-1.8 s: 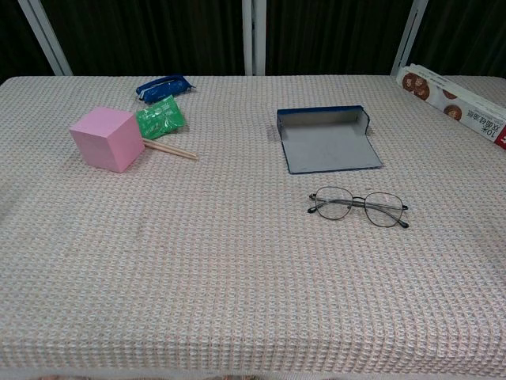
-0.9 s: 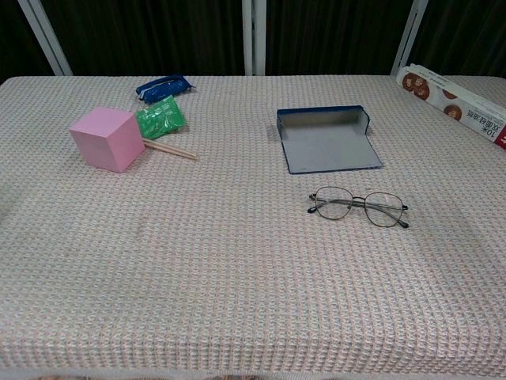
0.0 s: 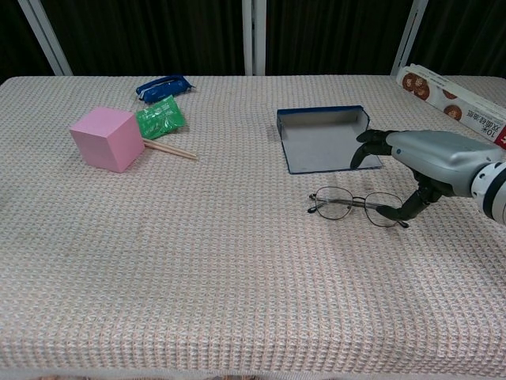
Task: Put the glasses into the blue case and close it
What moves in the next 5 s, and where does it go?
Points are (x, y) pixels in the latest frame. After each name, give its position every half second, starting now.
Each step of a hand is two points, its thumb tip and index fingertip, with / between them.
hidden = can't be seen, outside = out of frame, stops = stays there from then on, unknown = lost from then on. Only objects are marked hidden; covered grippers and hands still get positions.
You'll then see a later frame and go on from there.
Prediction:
black wire-frame glasses: (358, 207) (359, 207) (361, 206) (363, 205) (359, 184) (350, 150) (341, 125) (327, 125) (319, 125) stops
right robot hand: (378, 209)/(353, 167) (364, 207)/(344, 177) (357, 204)/(346, 187) (359, 201)/(356, 194) (359, 181)/(357, 177) (353, 148)/(350, 144) (342, 122)/(340, 117) (328, 122)/(327, 117) (319, 123)/(318, 117) stops

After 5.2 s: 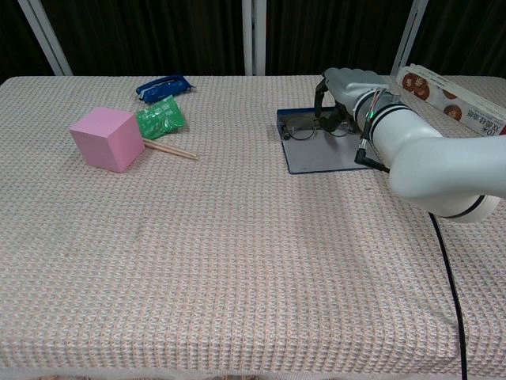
black wire-frame glasses: (319, 127) (319, 127) (319, 127) (319, 127) (316, 126) (311, 123) (306, 119) (302, 115) (300, 113) (314, 121) (350, 140)
blue glasses case: (327, 139) (327, 139) (327, 139) (327, 139) (324, 137) (319, 133) (311, 125) (306, 117) (303, 115) (318, 122) (355, 140)
right robot hand: (320, 120)/(317, 116) (322, 120)/(311, 68) (373, 183)/(347, 116) (367, 180)/(343, 115) (358, 171)/(336, 122) (348, 165)/(330, 135) (337, 154)/(328, 140) (334, 137)/(329, 127) (331, 124)/(327, 115) (346, 129)/(341, 118) (390, 141)/(384, 130)

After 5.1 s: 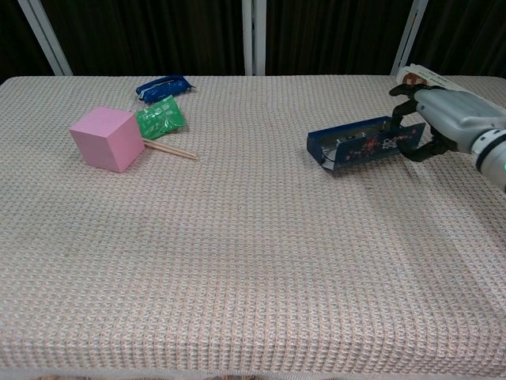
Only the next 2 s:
blue glasses case: (363, 144) (412, 161) (397, 160) stops
right robot hand: (398, 143)/(393, 132) (443, 144)/(436, 133) (419, 139)/(410, 130) (427, 129)/(420, 53) outside

